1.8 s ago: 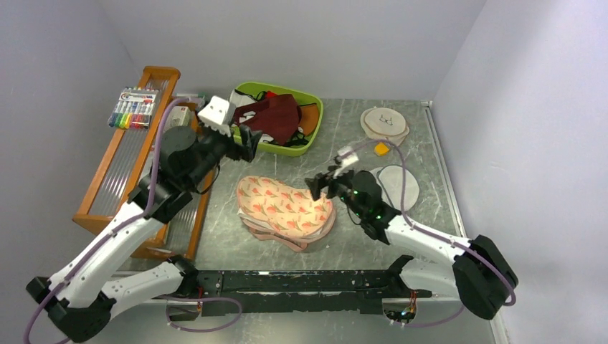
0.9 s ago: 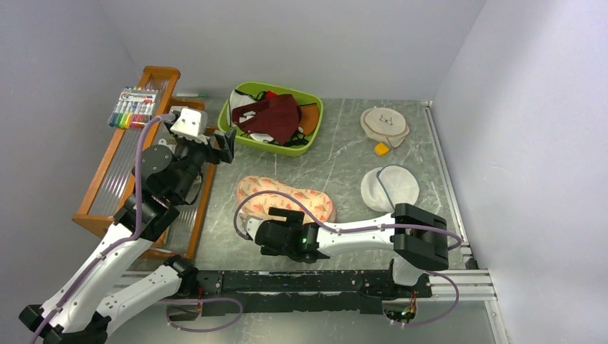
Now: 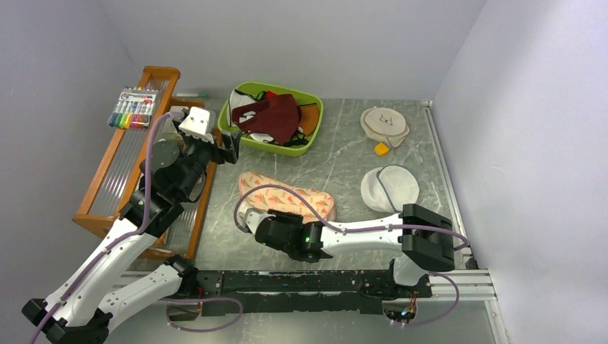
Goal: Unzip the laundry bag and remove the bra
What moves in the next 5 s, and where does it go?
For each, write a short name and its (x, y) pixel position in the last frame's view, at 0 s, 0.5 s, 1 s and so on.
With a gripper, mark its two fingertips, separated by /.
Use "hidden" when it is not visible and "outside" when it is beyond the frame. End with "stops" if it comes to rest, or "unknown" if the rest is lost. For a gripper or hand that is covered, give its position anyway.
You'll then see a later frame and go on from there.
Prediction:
pink floral laundry bag: (286, 211) (286, 206) (290, 192) (290, 192) (290, 192) (293, 194) (300, 200) (305, 206) stops
robot's left gripper: (212, 121)/(240, 130) (212, 121)/(241, 131) (213, 121)/(241, 131) (215, 121)/(243, 131) (218, 122)/(245, 132) (219, 123)/(246, 133) (221, 125)/(248, 135) stops
robot's right gripper: (286, 221)/(288, 212) (316, 182)/(334, 169) (316, 167)/(344, 159) (293, 187)/(317, 173) (297, 188)/(321, 181) (318, 179)/(340, 181) (330, 203)/(352, 210) (320, 224)/(342, 229) (310, 199)/(334, 196) (296, 234)/(314, 221) (296, 246)/(295, 231)

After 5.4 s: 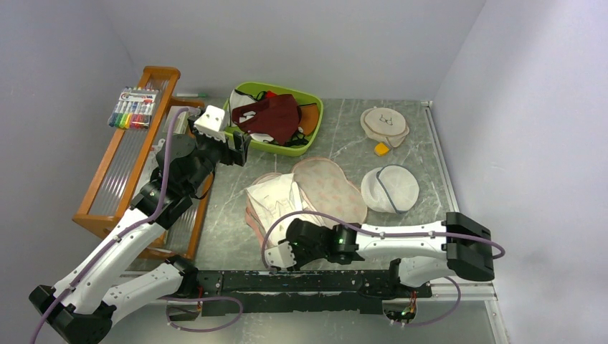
white bra: (284, 213) (284, 213) (284, 212) (295, 161) (299, 169) (299, 137) (292, 122) (280, 125) (275, 123) stops
robot's right gripper: (295, 252)/(292, 243) (294, 245)/(291, 235) (291, 234)/(290, 233) (301, 189)/(302, 187) (298, 169)/(299, 168) (295, 113)/(297, 112) (287, 112)/(288, 112) (259, 123)/(261, 122) (239, 118)/(253, 116) (233, 115)/(253, 113) (247, 118)/(254, 117)

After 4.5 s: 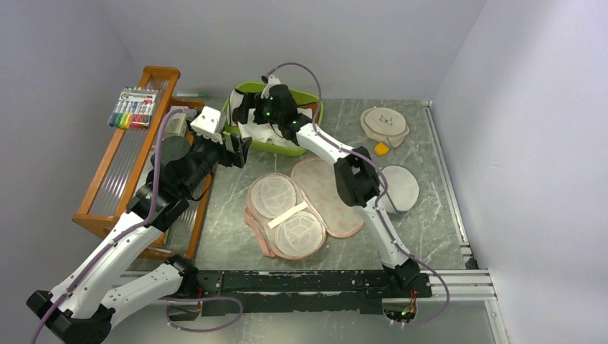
pink floral laundry bag: (306, 208) (306, 208) (306, 208) (306, 208) (306, 208) (306, 208) (306, 208) (306, 208) (305, 209) (308, 203) (329, 185)
robot's left gripper: (225, 127)/(251, 138) (228, 128)/(253, 138) (228, 128)/(254, 138) (228, 128)/(254, 138) (229, 128)/(254, 138) (235, 130)/(259, 141) stops
robot's right gripper: (234, 114)/(254, 112) (247, 120)/(253, 119) (248, 130)/(251, 129) (248, 128)/(256, 126) (277, 132)/(297, 125) (326, 184)/(349, 178) (339, 174)/(356, 172) (341, 180)/(353, 179) (342, 182)/(343, 182) (350, 166)/(351, 166) (369, 149)/(370, 149)

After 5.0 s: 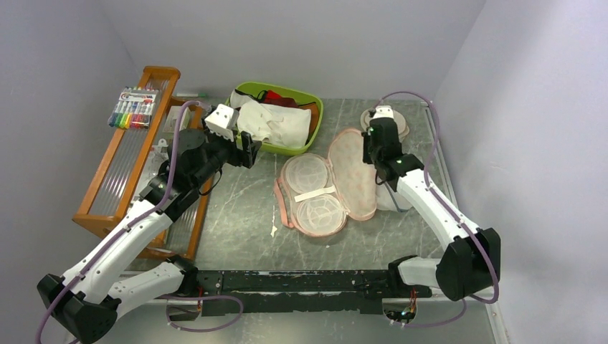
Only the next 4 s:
pink floral laundry bag: (329, 185) (322, 194) (313, 196) (305, 198) stops
robot's left gripper: (238, 132)/(261, 142) (238, 132)/(261, 142) (238, 132)/(261, 142) (239, 132)/(261, 143) (240, 133)/(263, 143) (241, 133)/(264, 143) (216, 110)/(246, 121) (159, 98)/(195, 111) (162, 102)/(195, 112)
robot's right gripper: (369, 149)/(370, 149) (328, 165)/(329, 165) (290, 188)/(291, 188) (274, 199)/(281, 198) (299, 184)/(308, 182) (352, 152)/(371, 153) (395, 117)/(427, 127) (443, 134)/(480, 143) (438, 138)/(476, 147)

